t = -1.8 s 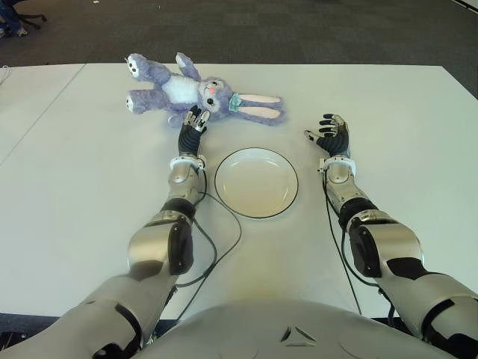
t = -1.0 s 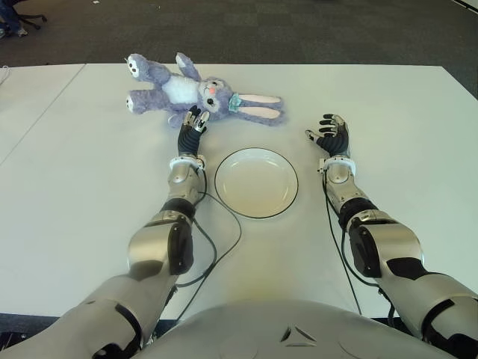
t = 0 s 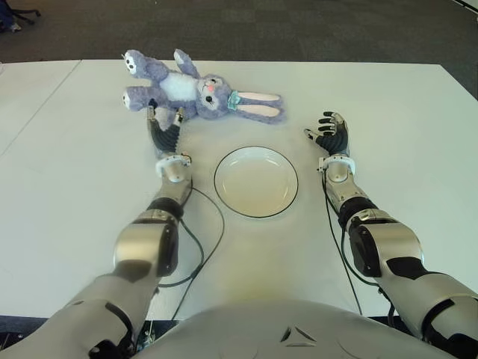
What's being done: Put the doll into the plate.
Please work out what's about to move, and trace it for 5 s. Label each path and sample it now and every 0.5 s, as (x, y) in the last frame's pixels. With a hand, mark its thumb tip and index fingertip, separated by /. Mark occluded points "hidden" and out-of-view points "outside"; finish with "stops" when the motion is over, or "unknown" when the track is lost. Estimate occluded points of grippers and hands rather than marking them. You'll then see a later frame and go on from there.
left robot hand: (181, 108)/(152, 103) (188, 94)/(160, 75) (195, 80)/(168, 46) (197, 79)/(177, 40) (198, 88)/(187, 48) (200, 105)/(204, 67) (196, 116)/(202, 80) (192, 128)/(201, 92) (189, 137)/(199, 103) (191, 136)/(198, 103) (198, 136)/(198, 102)
right robot hand: (304, 130)/(318, 129) (304, 130)/(318, 129) (303, 130)/(318, 129) (304, 130)/(317, 129) (305, 129)/(317, 129) (305, 129)/(317, 129) (309, 128)/(319, 129) (312, 128)/(320, 128) stops

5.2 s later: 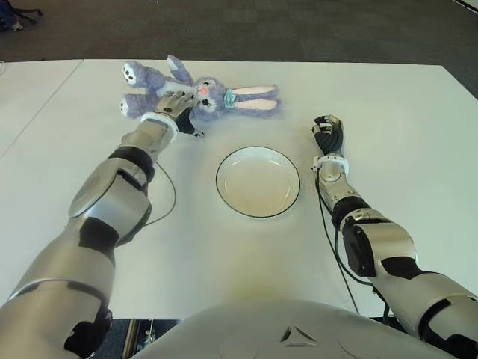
purple plush rabbit doll: (191, 94) (196, 99) (196, 104) (196, 109) (196, 114) stops
left robot hand: (204, 135)/(198, 101) (201, 148)/(200, 117) (185, 165)/(198, 135) (166, 183)/(194, 154) (146, 201)/(190, 173) (148, 171)/(193, 140) (149, 102)/(173, 34) (181, 64)/(184, 9) (211, 70)/(204, 30) (233, 109)/(225, 83) (244, 130)/(231, 110)

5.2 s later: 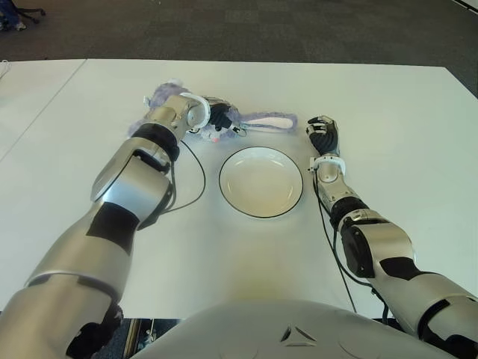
purple plush rabbit doll: (199, 116) (196, 117) (191, 119) (181, 117) (169, 115) (162, 116) (161, 115) (172, 93) (198, 52) (216, 55) (232, 69)
left robot hand: (245, 133)/(230, 114) (241, 138)/(228, 117) (230, 137)/(227, 114) (218, 138)/(220, 116) (206, 139)/(213, 119) (199, 137)/(207, 117) (196, 127)/(206, 105) (208, 105)/(221, 80) (231, 77)/(252, 47) (247, 84)/(273, 52) (260, 99)/(291, 67)

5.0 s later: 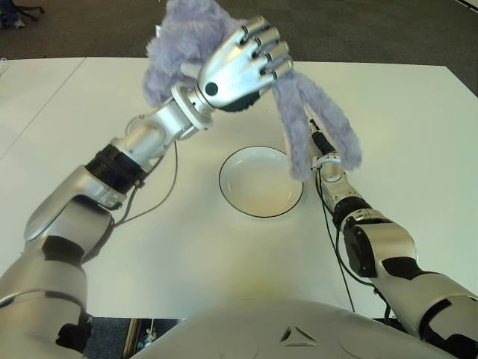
purple plush rabbit doll: (232, 69) (247, 118) (252, 150) (263, 163) (272, 172) (277, 173) stops
left robot hand: (260, 99)/(291, 67) (271, 144)/(303, 121) (272, 175)/(303, 155) (284, 189)/(313, 172) (294, 196)/(319, 182) (305, 195)/(325, 182) (308, 195)/(328, 181) (309, 199)/(328, 179) (310, 203)/(327, 178) (311, 208)/(326, 177) (307, 207)/(328, 164)

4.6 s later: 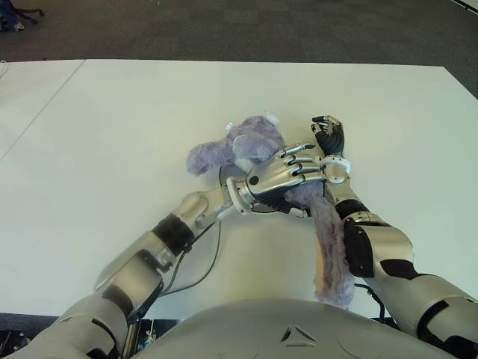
left robot hand: (310, 214)/(326, 177) (306, 205)/(328, 161) (303, 181)/(325, 130) (311, 164)/(335, 109) (336, 164)/(374, 101) (331, 148)/(370, 77) (319, 109)/(361, 18) (288, 96)/(314, 10) (257, 83)/(267, 2) (254, 73)/(258, 0) (240, 67)/(213, 0)
right robot hand: (313, 126)/(319, 126) (312, 126)/(318, 125) (310, 127)/(317, 125) (308, 128)/(314, 127) (309, 129)/(315, 128) (306, 127)/(312, 126) stops

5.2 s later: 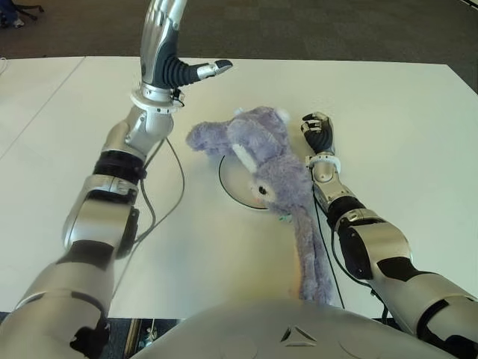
left robot hand: (232, 64)/(190, 0) (200, 101)/(161, 65) (193, 110)/(152, 90) (189, 111)/(150, 98) (198, 115)/(165, 105) (212, 119)/(186, 109) (214, 120)/(191, 110) (214, 121)/(192, 110) (216, 124)/(194, 110) (214, 127)/(196, 111) (214, 127)/(197, 111)

